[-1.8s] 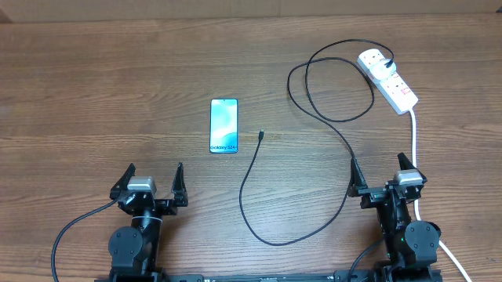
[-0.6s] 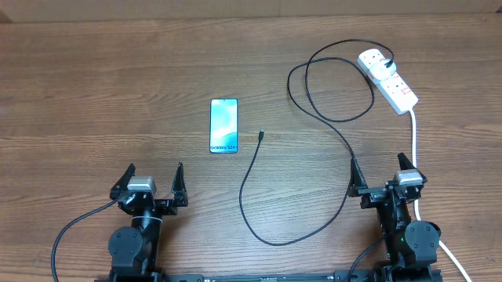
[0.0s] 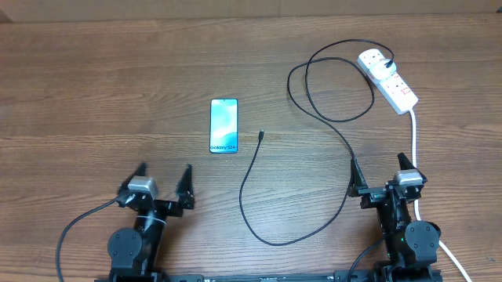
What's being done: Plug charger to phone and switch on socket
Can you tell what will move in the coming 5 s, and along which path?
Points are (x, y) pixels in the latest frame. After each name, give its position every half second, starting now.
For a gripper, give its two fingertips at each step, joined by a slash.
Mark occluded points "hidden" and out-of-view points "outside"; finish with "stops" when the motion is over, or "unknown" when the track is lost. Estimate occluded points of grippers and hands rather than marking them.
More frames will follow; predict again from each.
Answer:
robot's left gripper: (152, 164)/(190, 168) (178, 158)/(196, 178) (108, 148)/(131, 166) (122, 111)/(165, 103) (162, 114)/(202, 102) (174, 110)/(222, 105) (198, 103)/(241, 97) (206, 108)/(244, 104) (204, 118)/(240, 116) (188, 115)/(228, 110) (192, 108)/(234, 102)

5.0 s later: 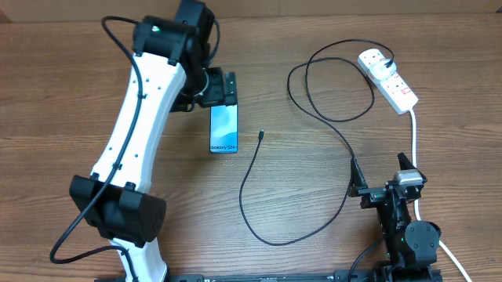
blue-screen smartphone: (224, 125) (224, 125) (224, 125) (224, 125) (224, 125) (223, 126) (222, 126) (224, 123) (228, 116) (248, 109) (263, 96)
robot's left gripper: (192, 108)/(234, 102) (204, 118)/(241, 114) (203, 123)/(238, 119) (210, 128)/(244, 126) (205, 129)/(239, 127) (207, 129)/(238, 127) (211, 130)/(233, 128) (210, 132)/(232, 130) (214, 120)/(237, 118) (240, 117)/(260, 107) (257, 104)/(270, 85)

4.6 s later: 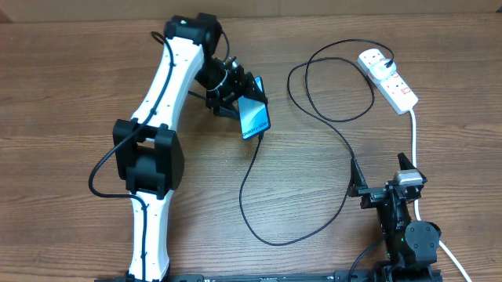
blue-screen smartphone: (253, 108) (266, 93) (270, 88) (270, 87) (269, 87) (269, 88) (271, 88) (272, 88) (272, 88) (272, 88) hidden
robot's left gripper: (244, 115)/(262, 102) (260, 102)/(272, 82) (265, 98)/(274, 75) (265, 97)/(274, 74) (264, 99)/(274, 76) (265, 101)/(276, 78) stops
robot's right gripper: (355, 159)/(398, 154) (355, 160)/(398, 154) (332, 182)/(361, 154) (338, 149)/(367, 135) (282, 126)/(309, 128) (265, 103)/(295, 112) (272, 95)/(291, 103) (274, 95)/(286, 100) (274, 94)/(283, 98) (274, 96)/(281, 98) (277, 96)/(278, 96)

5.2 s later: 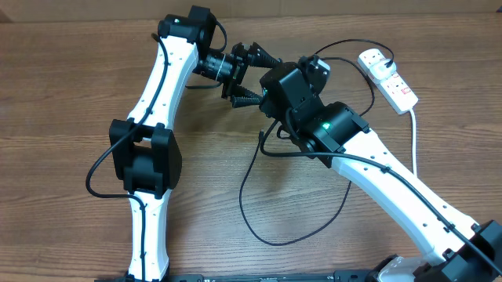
blue-screen smartphone: hidden (287, 83) (284, 83) (280, 82) (277, 78) (266, 73) (247, 70) (221, 82) (206, 85) (213, 86) (213, 86)
robot's left gripper: (267, 98)/(281, 67) (265, 94)/(279, 62) (269, 87)/(276, 67) (271, 81)/(274, 73) (274, 74)/(274, 74) (270, 69)/(270, 69) (246, 65)/(246, 65) (220, 82)/(220, 82) (206, 86)/(206, 86) (213, 86)/(213, 86) (213, 86)/(213, 86)
robot's right gripper: (279, 95)/(279, 95) (283, 87)/(283, 88) (275, 91)/(275, 92) (271, 88)/(270, 91) (270, 83)/(270, 86) (259, 72)/(273, 103) (268, 102)/(299, 117) (259, 136)/(277, 142) (259, 143)/(273, 147) (260, 137)/(271, 140) (260, 141)/(267, 143)

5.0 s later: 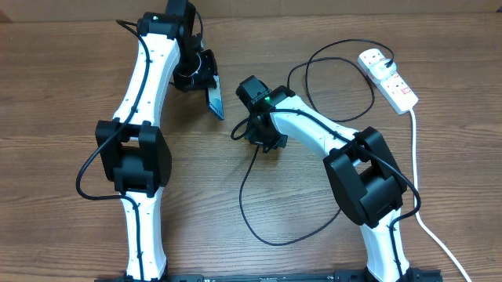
blue-screen smartphone: (213, 86) (214, 84) (216, 82) (222, 73) (234, 55) (239, 46) (242, 48) stops
black charger cable plug: hidden hidden hidden hidden (236, 105) (232, 99) (232, 95) (235, 93) stops
robot's left gripper: (213, 86)/(213, 86) (212, 86)/(212, 86) (212, 86)/(212, 86) (231, 64)/(231, 64) (239, 44)/(239, 44) (240, 41)/(240, 41) (241, 42)/(241, 42) (246, 45)/(246, 45) stops
robot's right gripper: (260, 141)/(267, 143) (263, 142)/(268, 143) (265, 141)/(265, 141) (262, 139)/(262, 139) (240, 115)/(240, 115) (232, 112)/(232, 112) (233, 108)/(233, 108) (234, 105)/(234, 105) (239, 105)/(239, 105) stops

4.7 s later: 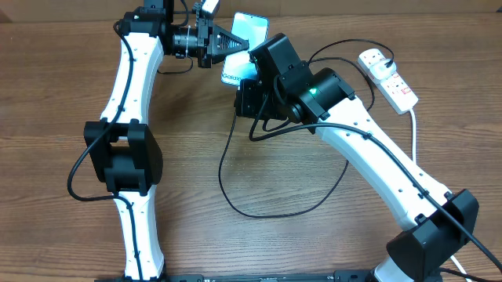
blue-screen smartphone: (245, 50) (245, 50) (245, 49) (245, 50) (245, 50) (245, 50) (246, 51) (238, 56) (214, 72) (189, 87) (187, 90)
black charger cable plug: (238, 92) (237, 92) (237, 92) (237, 92) (238, 92) (237, 91) (238, 91) (238, 94) (238, 101) (238, 108) hidden
robot's left gripper: (246, 45)/(246, 45) (246, 45)/(246, 45) (247, 46)/(247, 46) (247, 46)/(247, 46) (247, 46)/(247, 46) (247, 46)/(247, 46) (248, 46)/(248, 46) (248, 46)/(248, 46) (241, 52)/(241, 52) (191, 87)/(191, 87) (186, 92)/(186, 92)
robot's right gripper: (239, 105)/(239, 105) (239, 105)/(239, 105) (237, 105)/(237, 105) (238, 106)/(238, 106) (238, 106)/(238, 106) (238, 105)/(238, 105) (238, 105)/(238, 105) (239, 106)/(239, 106) (243, 114)/(243, 114) (244, 135)/(268, 137) (239, 89)/(258, 93)

